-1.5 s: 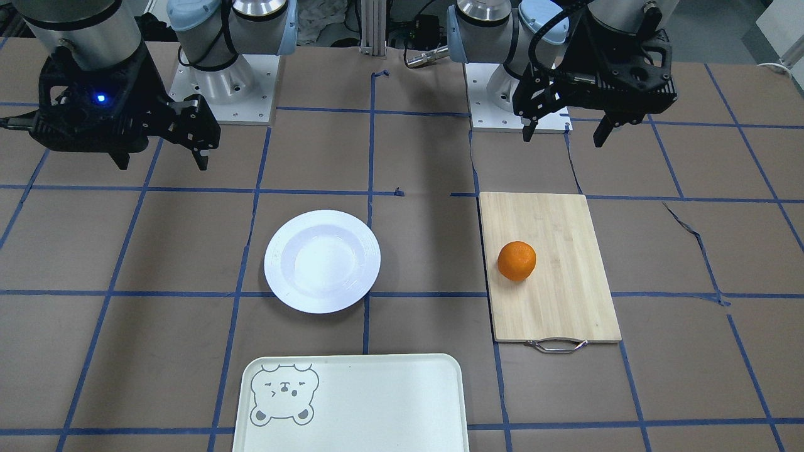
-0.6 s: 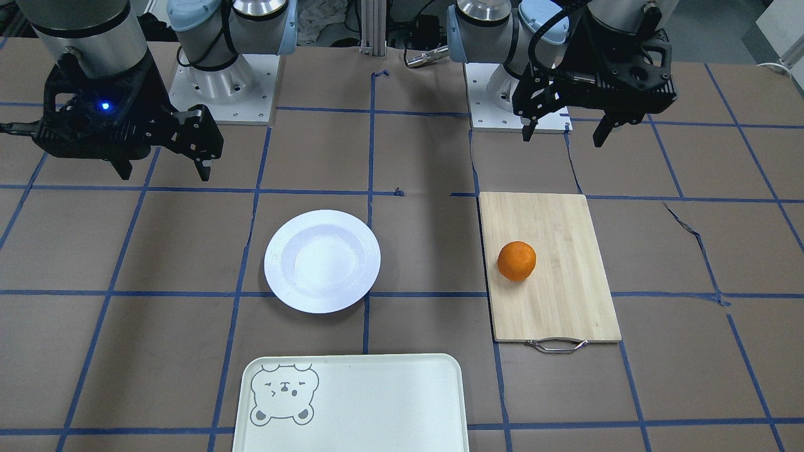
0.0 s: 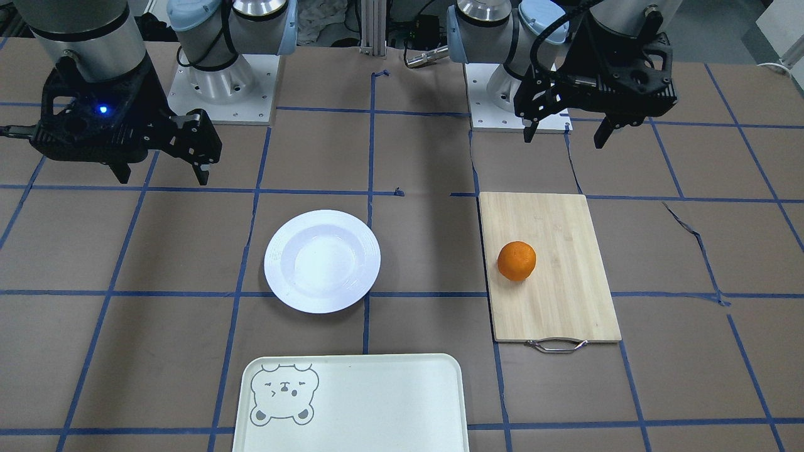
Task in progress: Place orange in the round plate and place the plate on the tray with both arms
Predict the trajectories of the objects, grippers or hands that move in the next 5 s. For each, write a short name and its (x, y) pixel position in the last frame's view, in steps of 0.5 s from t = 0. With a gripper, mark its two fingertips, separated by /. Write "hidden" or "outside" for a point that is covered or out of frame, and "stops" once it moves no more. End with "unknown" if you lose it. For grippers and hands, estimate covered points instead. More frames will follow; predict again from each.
orange: (516, 260) (516, 260) (516, 260) (516, 260) (516, 260) (483, 261) (445, 263) (408, 263) (375, 261) (342, 259) (329, 259)
robot's left gripper: (594, 144)/(529, 139) (574, 176)/(518, 170) (552, 233)/(503, 225) (545, 251)/(501, 244) (541, 259)/(499, 252) (535, 264)/(501, 260) (493, 265)/(458, 266) (400, 249)/(367, 259) (347, 246)/(316, 258) (361, 255)/(318, 268) (412, 229)/(361, 238)

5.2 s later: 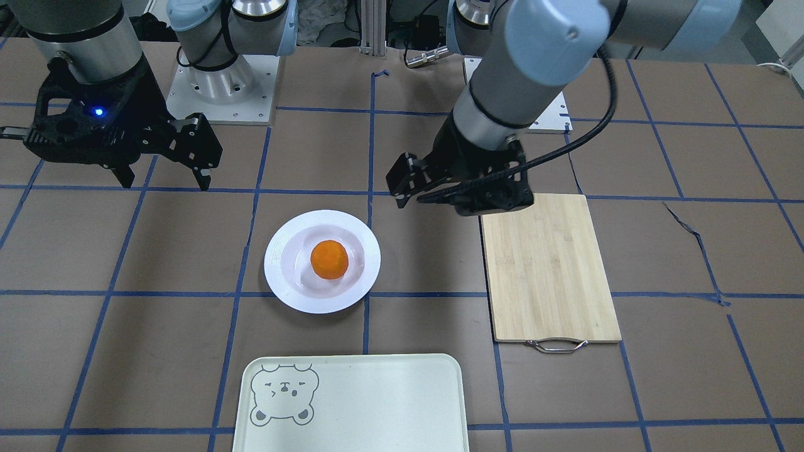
orange: (329, 259) (329, 259) (329, 259) (329, 259) (329, 259) (329, 259) (329, 259) (327, 258) (326, 258) (329, 270) (333, 287)
robot's left gripper: (455, 197)/(400, 202) (530, 152)/(469, 147) (552, 143)/(487, 134) stops
robot's right gripper: (202, 186)/(131, 182) (212, 202)/(145, 200) (253, 258)/(201, 255) (280, 269)/(236, 268) (287, 274)/(246, 273) (289, 269)/(253, 268) (292, 266)/(260, 265) (295, 265)/(266, 263) (291, 259)/(276, 258) (288, 261)/(276, 260) (280, 270)/(276, 269)

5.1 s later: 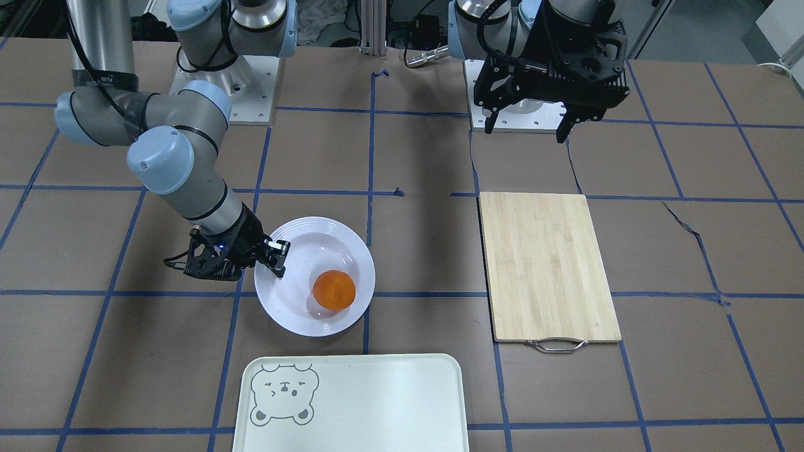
orange: (334, 290) (327, 340) (320, 390) (323, 419) (336, 429) (344, 434) (347, 437) stops
round white plate: (314, 276) (310, 322) (305, 367) (311, 395) (325, 405) (335, 410) (340, 412) stops
robot's right gripper: (279, 272)/(275, 271) (272, 289)/(270, 289) (259, 350)/(256, 350) (264, 405)/(261, 405) (281, 416)/(278, 415) (290, 415)/(286, 414) (286, 426)/(255, 422) (225, 401)/(176, 393) (186, 249)/(119, 242) (194, 172)/(123, 170) (193, 180)/(121, 178)

